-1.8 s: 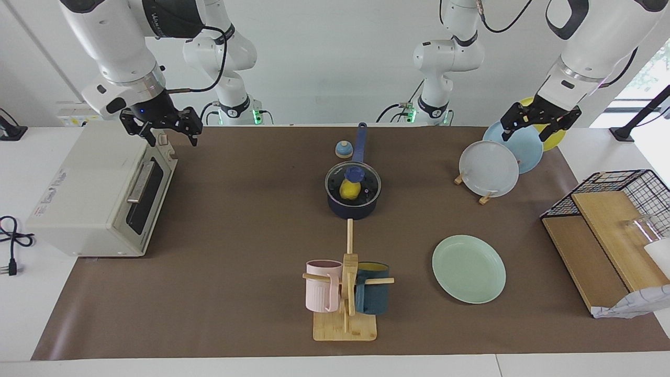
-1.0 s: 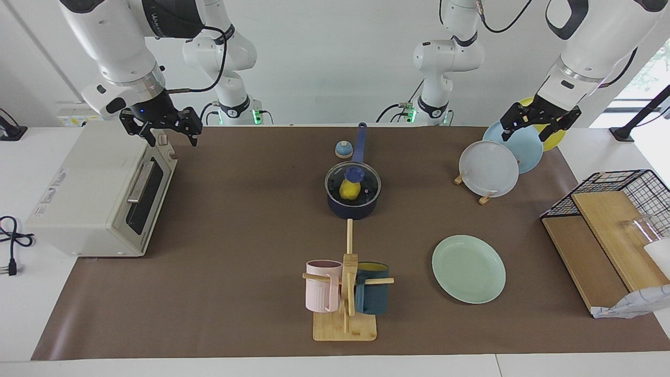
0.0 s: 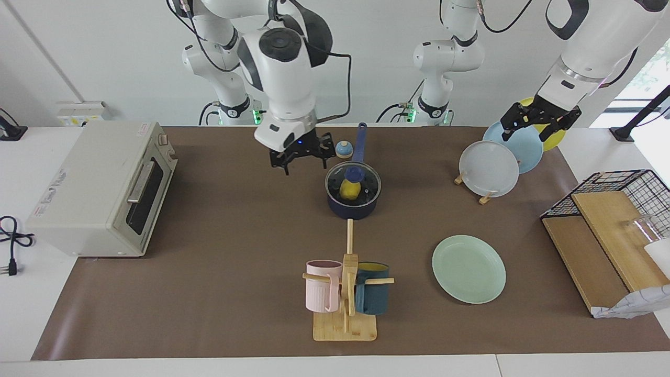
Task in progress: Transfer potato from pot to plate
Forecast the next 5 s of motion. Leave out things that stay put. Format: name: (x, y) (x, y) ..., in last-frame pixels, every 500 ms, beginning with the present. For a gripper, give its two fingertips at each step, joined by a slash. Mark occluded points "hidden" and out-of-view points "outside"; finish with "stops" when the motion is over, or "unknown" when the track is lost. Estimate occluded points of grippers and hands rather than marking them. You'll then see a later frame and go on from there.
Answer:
glass lid with blue knob: (353, 184) (353, 184) (353, 184) (353, 184) (353, 184) (353, 184) (354, 184) (341, 188) (267, 210) (219, 222) (211, 219)
robot's left gripper: (507, 139)/(542, 139) (507, 139)/(542, 139) (507, 139)/(542, 139) (504, 139)/(539, 139) (504, 139)/(539, 139) (505, 139)/(540, 140) (506, 141)/(541, 141) (502, 143)/(537, 143) (452, 145)/(485, 142) (392, 149)/(424, 146) (348, 182)/(377, 181)
robot's right gripper: (288, 173)/(322, 167) (347, 174)/(378, 169) (343, 183)/(372, 179) (340, 181)/(368, 176) (340, 181)/(367, 176) (343, 180)/(364, 177) (345, 180)/(363, 177) (329, 184)/(350, 180) (257, 209)/(279, 204) (201, 222)/(222, 214) (200, 215)/(220, 207)

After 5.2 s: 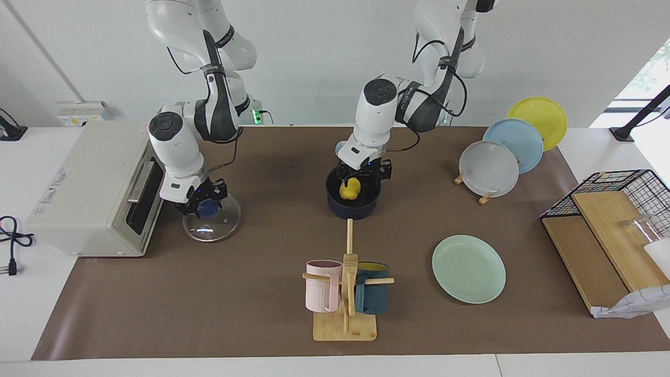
yellow potato: (350, 188) (350, 188) (350, 188) (350, 189) (355, 192) (368, 186) (425, 195) (469, 227) (471, 249) (471, 260) (470, 260)
robot's left gripper: (346, 186)/(375, 186) (338, 182)/(365, 184) (336, 189)/(362, 191) (338, 192)/(357, 194) (345, 196)/(364, 196) (365, 181)/(386, 180) (446, 200)/(467, 199) (465, 242)/(486, 240) (463, 261)/(482, 259) (462, 264)/(482, 263) (467, 256)/(496, 254)
robot's right gripper: (199, 216)/(219, 207) (195, 216)/(214, 207) (191, 216)/(215, 205) (175, 195)/(209, 186) (162, 154)/(200, 149) (162, 150)/(200, 146) (159, 146)/(196, 142) (158, 146)/(196, 142) (157, 147)/(194, 144) (155, 150)/(193, 147) (152, 151)/(190, 148)

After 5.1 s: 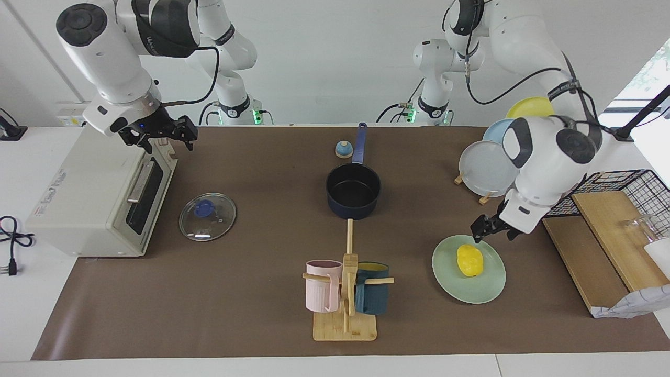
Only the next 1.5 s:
robot's left gripper: (476, 243)/(507, 241) (514, 161)/(546, 157) (499, 139)/(531, 136) (501, 139)/(534, 137)

